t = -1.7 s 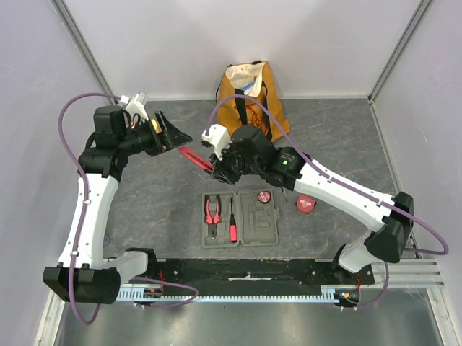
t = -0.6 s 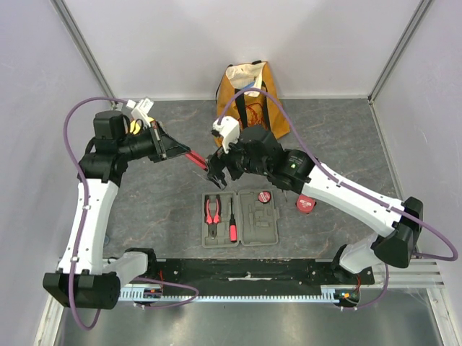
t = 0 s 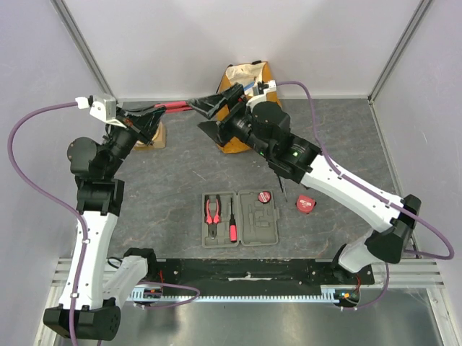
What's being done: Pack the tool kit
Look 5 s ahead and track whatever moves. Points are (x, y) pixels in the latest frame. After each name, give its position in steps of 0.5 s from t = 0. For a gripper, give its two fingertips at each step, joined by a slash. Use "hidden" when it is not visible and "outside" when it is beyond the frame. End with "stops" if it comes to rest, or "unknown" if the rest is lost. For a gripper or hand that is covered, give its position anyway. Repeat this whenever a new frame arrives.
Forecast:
red utility knife: (170, 107) (168, 105) (176, 107) (221, 138) (251, 193) (251, 213) (249, 220) (245, 221) stops
robot's left gripper: (162, 104)/(162, 104) (160, 102)/(160, 102) (154, 103)/(164, 109) (146, 125)/(169, 130) (166, 151)/(184, 152) (170, 161)/(187, 161) (172, 163)/(188, 162) (172, 166)/(188, 164) (174, 167)/(189, 165) (178, 171)/(192, 168) (185, 180)/(197, 176)
robot's right gripper: (189, 102)/(199, 121) (171, 95)/(173, 112) (174, 93)/(174, 99) (226, 128)/(230, 131) (246, 188)/(251, 188) (246, 209)/(251, 208) (244, 217)/(250, 216) (241, 218)/(249, 217) (241, 215)/(249, 214) (243, 211)/(243, 211) (244, 213)/(244, 213)

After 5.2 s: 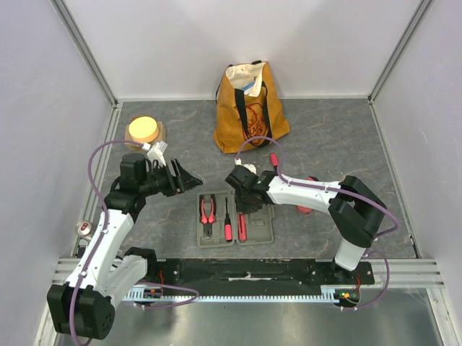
red-handled screwdriver: (276, 169) (276, 169) (276, 169) (276, 169) (276, 169) (276, 169) (276, 169) (278, 167) (278, 170) (244, 174) (218, 189)
robot's left gripper: (191, 185)/(202, 182) (212, 198)/(219, 197) (210, 202)/(216, 201) (200, 191)/(212, 188) (182, 197)/(198, 191) (181, 202)/(197, 195) (181, 194)/(196, 187) (181, 194)/(196, 187) (185, 193)/(199, 187) (183, 195)/(197, 189) (183, 211)/(197, 202)
robot's right gripper: (243, 213)/(243, 213) (240, 213)/(240, 213) (235, 210)/(235, 210) (233, 186)/(246, 184) (264, 159)/(281, 161) (283, 167)/(293, 168) (269, 164)/(279, 163) (268, 156)/(277, 155) (276, 162)/(278, 162) (262, 155)/(263, 155) (215, 182)/(216, 182)

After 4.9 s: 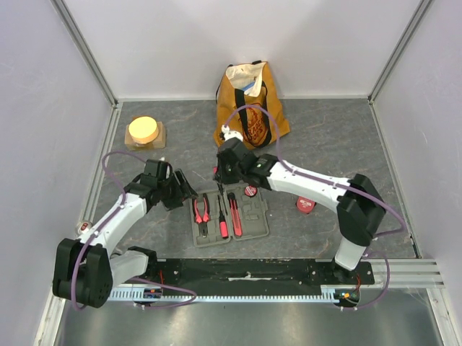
red-handled screwdriver: (219, 185) (212, 206) (213, 209) stops
robot's left gripper: (183, 204)/(196, 195) (186, 220)/(198, 210) (186, 220)/(198, 210) (185, 219)/(198, 210) (184, 216)/(197, 207) (187, 194)/(196, 189) (206, 192)/(212, 189) (213, 197)/(214, 196) (212, 199)/(213, 199) (212, 199)/(212, 199) (203, 173)/(210, 170)
robot's right gripper: (218, 177)/(219, 177) (208, 198)/(210, 198) (211, 199)/(213, 198) (213, 199)/(217, 199) (211, 199)/(218, 199) (212, 197)/(217, 196) (219, 218)/(221, 217) (216, 225)/(216, 225) (217, 227)/(217, 227) (217, 228)/(217, 228) (213, 196)/(213, 196)

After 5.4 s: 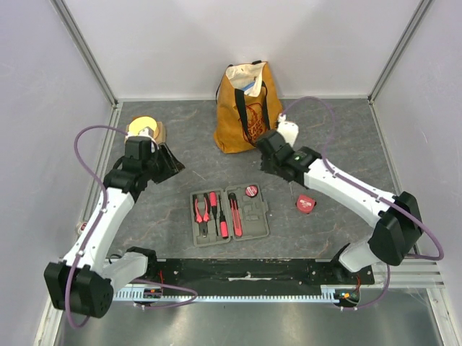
clear tester screwdriver: (290, 184) (290, 184) (290, 184) (283, 182) (262, 182) (247, 196) (242, 202) stops
robot's left gripper: (173, 172)/(183, 166) (175, 189)/(186, 184) (177, 187)/(186, 182) (180, 186)/(187, 182) (180, 186)/(187, 183) (181, 185)/(188, 182) (182, 186)/(188, 183) (182, 186)/(188, 183) (182, 186)/(188, 183) (182, 186)/(189, 183) (185, 187)/(192, 184)
robot's right gripper: (262, 163)/(273, 166) (287, 169)/(300, 171) (288, 173)/(292, 174) (286, 172)/(286, 172) (256, 169)/(256, 169) (240, 185)/(240, 185) (240, 194)/(240, 194) (240, 194)/(240, 194) (240, 194)/(242, 194) (238, 192)/(246, 191) (238, 198)/(238, 198)

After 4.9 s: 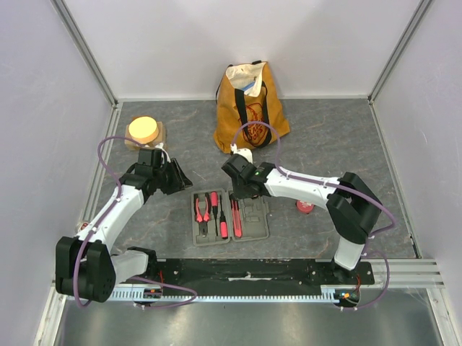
hex key set with red holder: hidden hidden hidden hidden hidden hidden hidden (310, 182) (310, 182) (310, 182) (280, 171)
robot's left gripper: (185, 187)/(191, 183) (187, 187)/(194, 184) (193, 185)/(199, 181) (206, 185)/(213, 183) (210, 179)/(216, 176) (201, 179)/(209, 176) (200, 183)/(208, 181) (200, 184)/(208, 181) (200, 185)/(208, 183) (200, 184)/(208, 182) (212, 180)/(220, 178)
robot's right gripper: (239, 194)/(240, 194) (241, 202)/(241, 202) (242, 203)/(242, 203) (242, 205)/(242, 205) (237, 192)/(239, 191) (277, 171)/(300, 178) (305, 180)/(325, 189) (307, 168)/(322, 180) (308, 177)/(319, 187) (311, 179)/(316, 184) (288, 162)/(294, 166)

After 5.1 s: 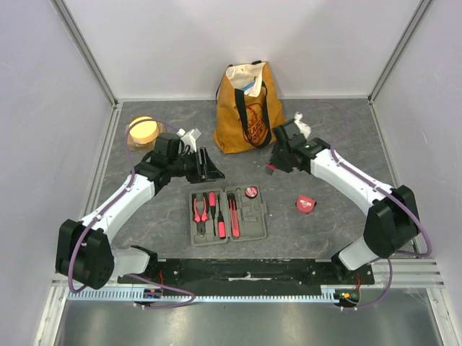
hex key set with red holder: (271, 168) (236, 177) (234, 178) (230, 176) (225, 175) (225, 170) (219, 147) (223, 139) stops
robot's left gripper: (216, 178)/(224, 176) (224, 177)/(232, 175) (225, 179)/(230, 177) (223, 180)/(228, 179) (225, 181)/(227, 180) (226, 176)/(226, 176) (222, 153)/(222, 153) (225, 147)/(225, 147) stops
robot's right gripper: (269, 162)/(276, 166) (232, 173)/(239, 175) (231, 174)/(239, 175) (227, 172)/(234, 174) (222, 171)/(229, 173) (216, 163)/(235, 168) (221, 144)/(237, 149) (221, 141)/(229, 144) (224, 139)/(230, 141) (229, 138)/(231, 139) (226, 140)/(226, 140)

